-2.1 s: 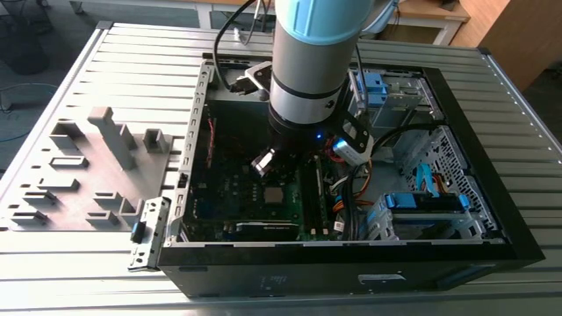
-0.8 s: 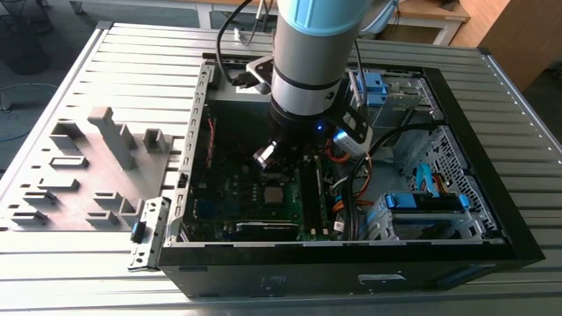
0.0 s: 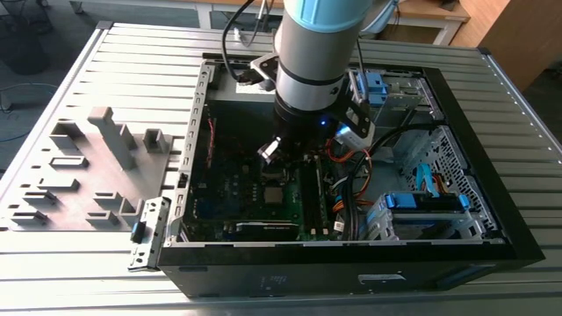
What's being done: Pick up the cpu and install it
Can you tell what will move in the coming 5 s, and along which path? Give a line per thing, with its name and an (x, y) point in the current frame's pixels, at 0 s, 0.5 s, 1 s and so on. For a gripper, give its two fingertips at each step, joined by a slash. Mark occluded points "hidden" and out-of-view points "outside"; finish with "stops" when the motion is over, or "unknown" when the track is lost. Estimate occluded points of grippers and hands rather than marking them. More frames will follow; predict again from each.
gripper: (291, 168)/(291, 169) (296, 167)/(296, 168) (297, 165)/(297, 165) (297, 163)/(297, 163) (296, 161)/(296, 161) stops

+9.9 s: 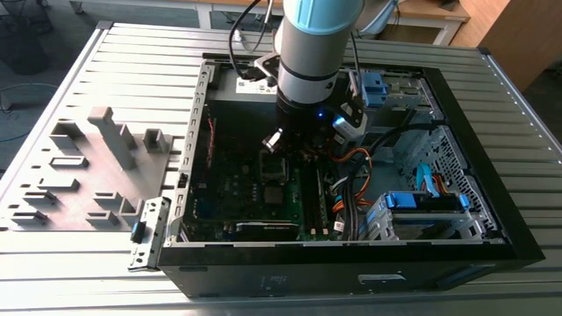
gripper: (292, 158)/(292, 158) (293, 159)/(292, 159) (293, 160)/(293, 160) (293, 161)/(293, 161) (293, 162)/(293, 162) (294, 163)/(293, 163) (294, 164)/(294, 165) (294, 166)/(294, 166) (294, 168)/(294, 168) stops

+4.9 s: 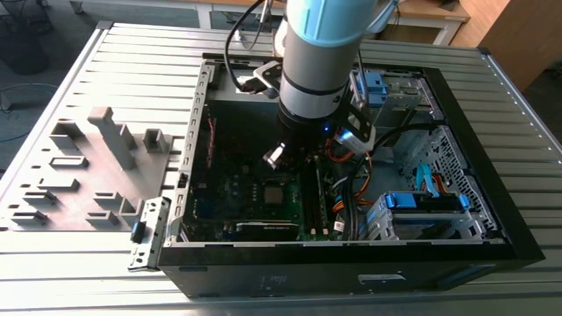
metal CPU socket load plate: (273, 172) (273, 173) (273, 174) (273, 176) (273, 177) (273, 183) (273, 189) (273, 195) stops

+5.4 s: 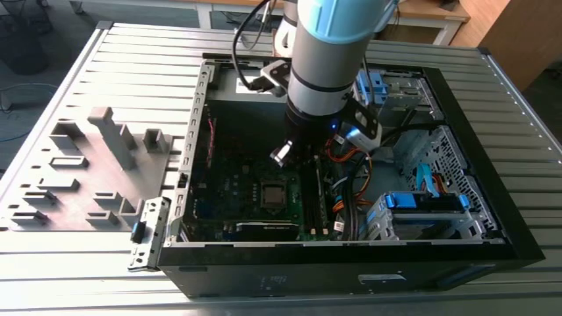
thin metal socket lever: (288, 175) (288, 175) (288, 175) (288, 175) (288, 175) (288, 176) (288, 177) (288, 180) (288, 184) stops
gripper: (300, 170)/(300, 170) (300, 168)/(300, 168) (300, 168)/(300, 168) (299, 170)/(299, 170) (298, 173)/(298, 173) (297, 176)/(297, 176) (295, 179)/(295, 180) (293, 183)/(292, 183) (291, 185)/(291, 185) stops

